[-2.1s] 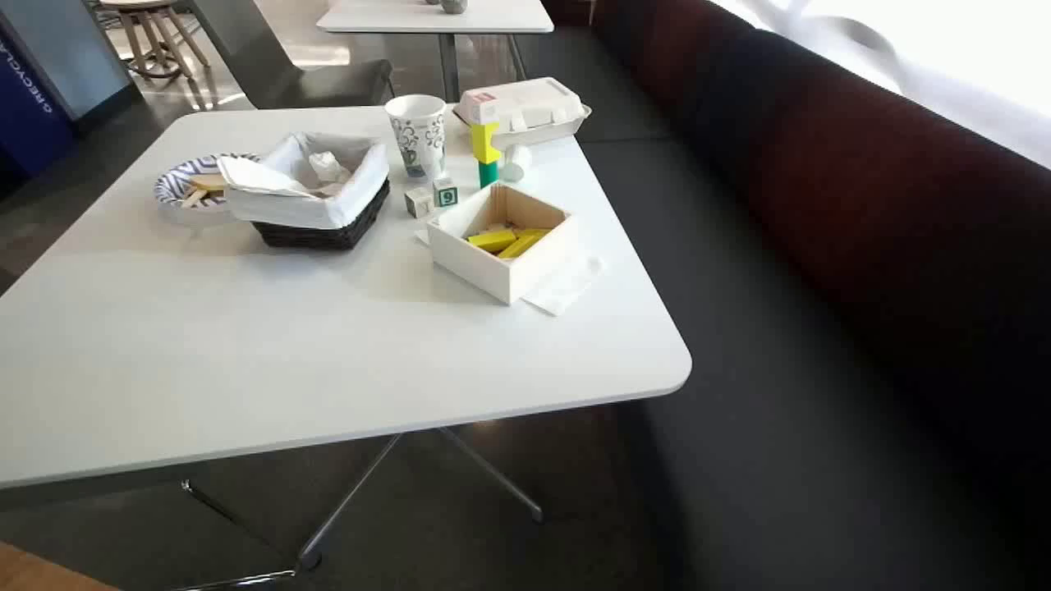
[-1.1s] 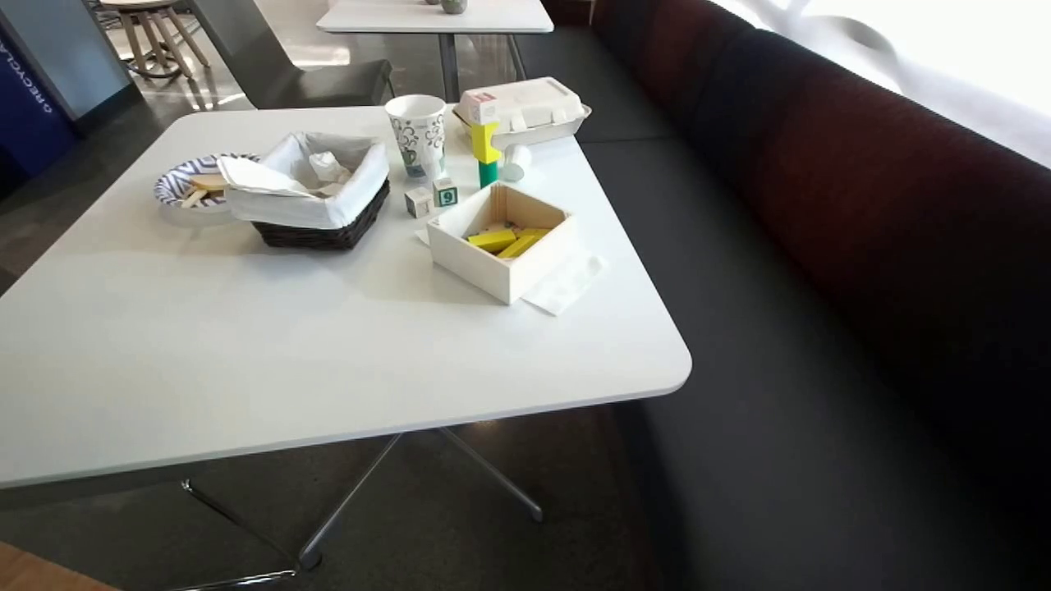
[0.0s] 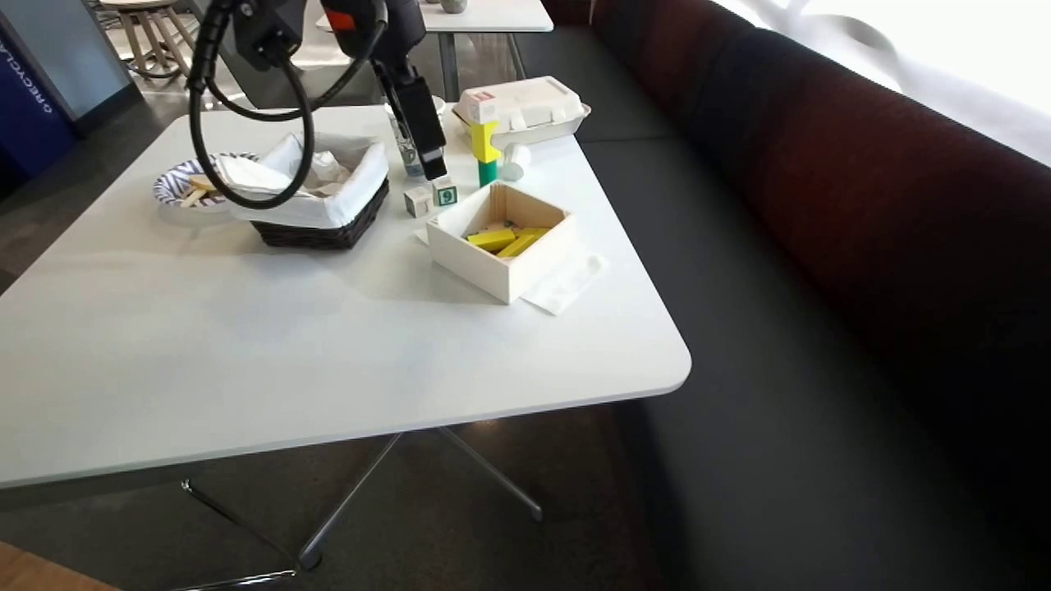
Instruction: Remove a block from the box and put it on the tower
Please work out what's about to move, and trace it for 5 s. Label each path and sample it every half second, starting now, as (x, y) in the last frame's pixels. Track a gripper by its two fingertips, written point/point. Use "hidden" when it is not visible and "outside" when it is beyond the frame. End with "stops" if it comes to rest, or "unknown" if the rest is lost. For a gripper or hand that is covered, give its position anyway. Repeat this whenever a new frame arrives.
gripper: (437, 176)/(412, 138) (439, 163)/(414, 125) (494, 173)/(474, 137) (528, 211)/(513, 178) (539, 231)/(525, 200) (535, 226)/(522, 196) (532, 215)/(520, 184) (516, 228)/(507, 197) (519, 239)/(509, 209) (530, 251)/(521, 224) (536, 253)/(528, 230)

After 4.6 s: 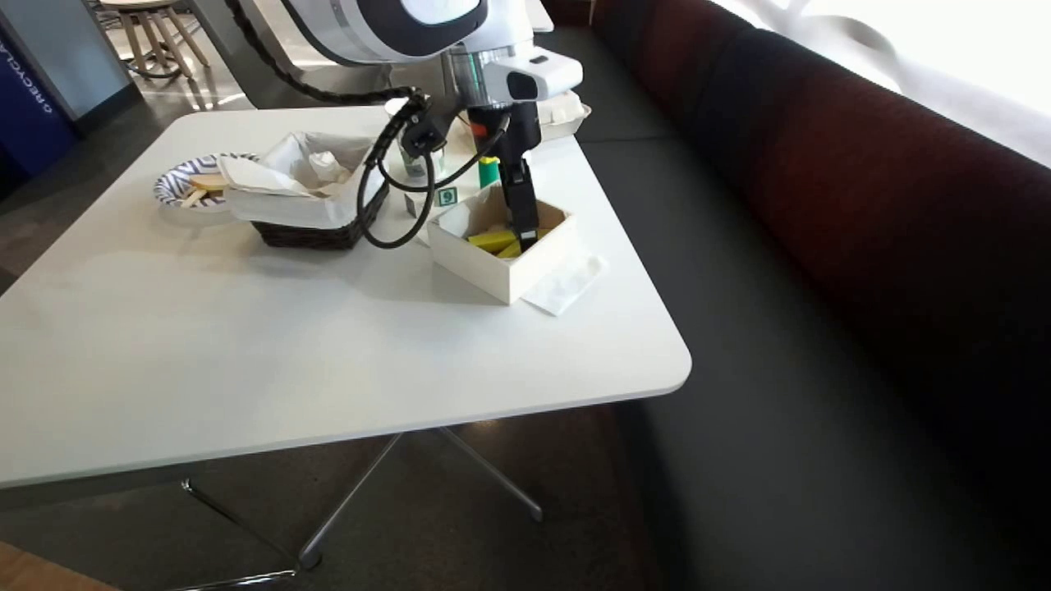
yellow triangular block: (517, 250) (517, 248) (516, 247) (515, 242) (514, 219) (512, 196) (506, 165) (493, 121) (480, 77) (473, 63) (471, 70)
gripper: (531, 253)/(523, 227) (537, 253)/(529, 231) (537, 252)/(532, 236) (537, 249)/(533, 237) (541, 233)/(536, 221) (541, 198)/(537, 186) (530, 161)/(527, 148) (521, 81)/(517, 65) (492, 54)/(487, 38) (490, 50)/(484, 34) (487, 62)/(480, 47)

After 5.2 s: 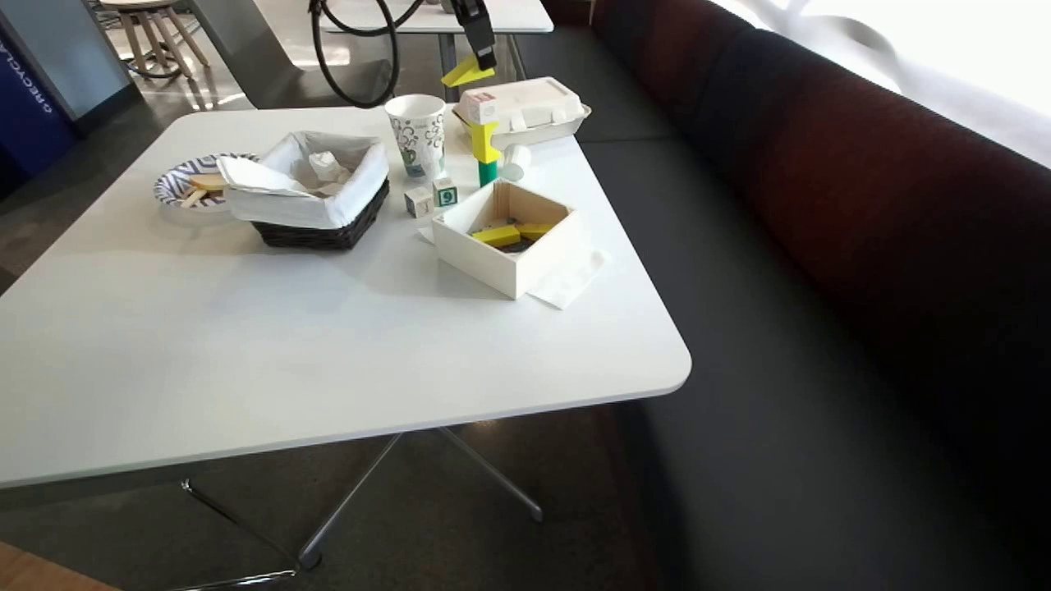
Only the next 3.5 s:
yellow triangular block: (470, 72) (473, 79) (476, 86) stops
gripper: (488, 67)/(481, 52) (492, 76)/(484, 62) (495, 81)/(488, 67) (498, 84)/(490, 70) (497, 88)/(489, 74) (499, 91)/(487, 71) (503, 90)/(482, 53) (475, 36)/(436, 8)

